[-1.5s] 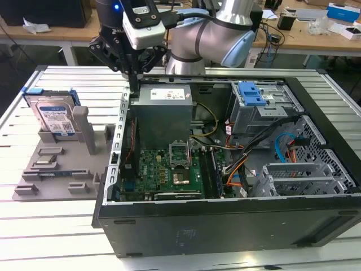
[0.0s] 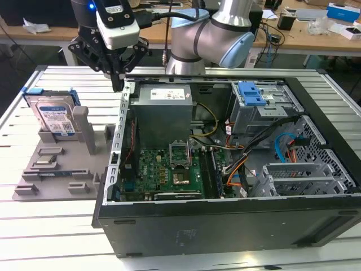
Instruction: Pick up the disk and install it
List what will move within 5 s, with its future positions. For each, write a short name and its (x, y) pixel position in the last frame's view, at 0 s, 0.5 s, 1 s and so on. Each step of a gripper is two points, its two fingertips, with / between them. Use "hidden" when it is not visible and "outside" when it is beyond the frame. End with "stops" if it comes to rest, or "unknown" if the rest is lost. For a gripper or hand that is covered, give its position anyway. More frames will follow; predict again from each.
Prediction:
gripper: (114, 90)/(113, 90) (106, 90)/(106, 90) (99, 90)/(98, 90) (93, 90)/(92, 90) (83, 90)/(83, 90) (74, 90)/(74, 90) (69, 90)/(69, 90) (62, 90)/(61, 90) (56, 90)/(55, 90) (49, 90)/(49, 90) (41, 90)/(40, 90)

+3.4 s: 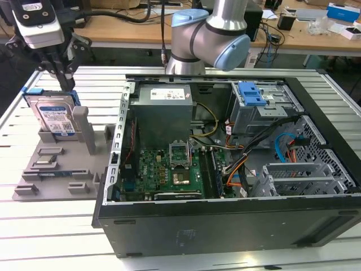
gripper: (64, 90)/(63, 90) (57, 90)/(57, 90) (51, 90)/(50, 90) (43, 90)/(43, 90) (35, 90)/(34, 90) (25, 90)/(24, 90) (17, 90)/(17, 90) (10, 90)/(10, 90) (5, 90)/(5, 90) (3, 90)/(3, 90) (5, 87)/(5, 87)

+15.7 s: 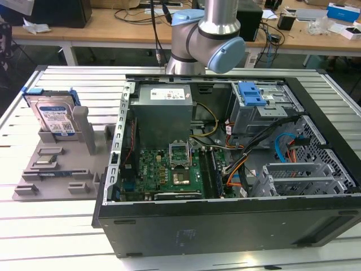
gripper: outside outside (0, 85)/outside (4, 80)/outside (4, 80)/outside (7, 77)/outside (9, 75)/outside (11, 72)/outside (15, 67)/(3, 78) (18, 64)/(7, 74) (21, 60)/(10, 70)

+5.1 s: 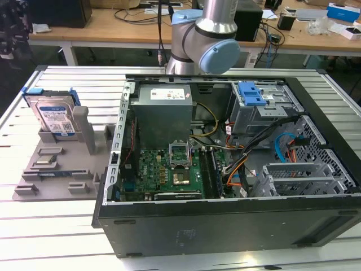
gripper: (22, 59)/(11, 69) (23, 58)/(12, 67) (23, 58)/(13, 67) (24, 60)/(14, 70) (26, 63)/(16, 73) (28, 66)/(18, 76) (29, 69)/(19, 79) (32, 75)/(22, 85) (32, 78)/(23, 88) (29, 83)/(20, 93) (32, 88)/(24, 99)

